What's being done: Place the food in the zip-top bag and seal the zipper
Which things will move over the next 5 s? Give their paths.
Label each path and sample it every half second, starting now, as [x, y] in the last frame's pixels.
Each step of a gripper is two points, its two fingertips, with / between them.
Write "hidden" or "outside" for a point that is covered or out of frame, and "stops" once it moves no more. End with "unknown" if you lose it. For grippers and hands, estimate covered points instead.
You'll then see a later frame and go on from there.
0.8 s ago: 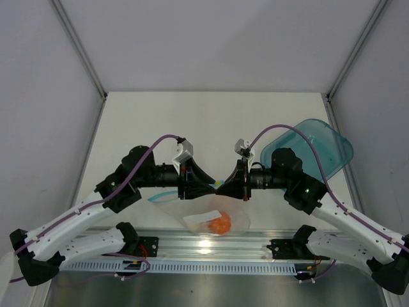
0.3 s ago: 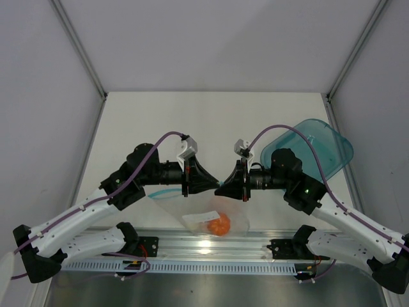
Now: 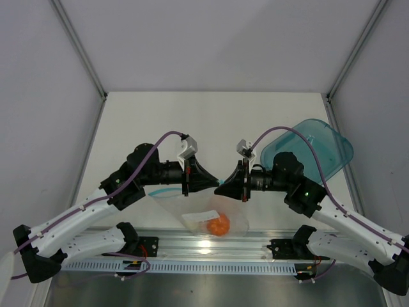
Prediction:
clear zip-top bag with blue zipper: [204, 209] [215, 209] [209, 210] [209, 210] [218, 207] [227, 204] [215, 207] [208, 209] stops
orange toy pumpkin: [218, 224] [231, 223] [226, 220] [225, 222] [236, 220] [249, 214] [238, 206] [230, 202] stops
cream-colored egg: [196, 226] [208, 224] [203, 227] [201, 227] [213, 224] [227, 222] [220, 222] [215, 223] [215, 224] [215, 224] [212, 222]
pinkish-brown egg: [206, 226] [218, 225] [214, 224] [213, 225] [225, 223] [237, 220] [229, 216] [223, 214] stops
robot's left gripper: [219, 183]/[219, 183] [216, 182]/[216, 182] [213, 184]/[213, 184] [213, 184]/[213, 184] [214, 181]/[214, 181] [212, 180]/[212, 180] [205, 186]/[205, 186] stops
robot's right gripper: [214, 191]/[214, 191] [214, 187]/[214, 187] [210, 193]/[211, 190] [209, 190]/[209, 190] [212, 183]/[212, 183] [215, 176]/[215, 176] [219, 165]/[219, 165] [212, 183]/[213, 176] [207, 188]/[207, 185] [205, 191]/[205, 188] [205, 185]/[205, 185]

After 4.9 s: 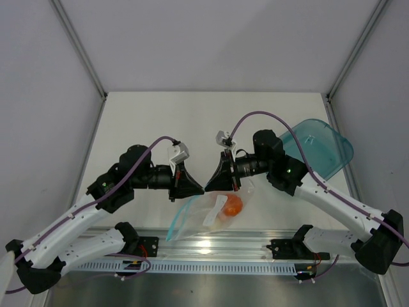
clear zip-top bag with blue zipper: [209, 208] [208, 202] [210, 198] [213, 195] [215, 193] [213, 189] [211, 174] [213, 162] [215, 158] stops
orange toy pumpkin: [232, 205] [224, 202] [220, 206] [219, 203] [223, 201] [223, 204] [219, 194] [217, 179] [217, 171] stops
cream-colored egg: [215, 223] [203, 219] [198, 220] [197, 217] [200, 214] [199, 214] [197, 198] [197, 181] [199, 173] stops
pinkish-brown egg: [223, 216] [213, 213] [209, 216] [208, 213] [211, 211] [211, 213] [207, 202] [205, 186] [206, 178] stops
robot's left gripper: [204, 191]/[204, 191] [202, 187]/[202, 187] [191, 193]/[191, 193] [180, 202]/[180, 202] [176, 207]/[176, 207] [168, 193]/[182, 206] [143, 178]/[160, 187] [157, 186]/[171, 195] [163, 187]/[177, 196] [173, 186]/[186, 192] [185, 183]/[199, 187]
robot's right gripper: [205, 188]/[205, 188] [212, 171]/[212, 171] [223, 162]/[223, 162] [228, 160]/[228, 160] [229, 159]/[229, 159] [225, 156]/[225, 156] [222, 138]/[222, 138] [229, 125]/[229, 125] [229, 127]/[247, 131] [247, 135]/[269, 139] [261, 164]/[284, 169]

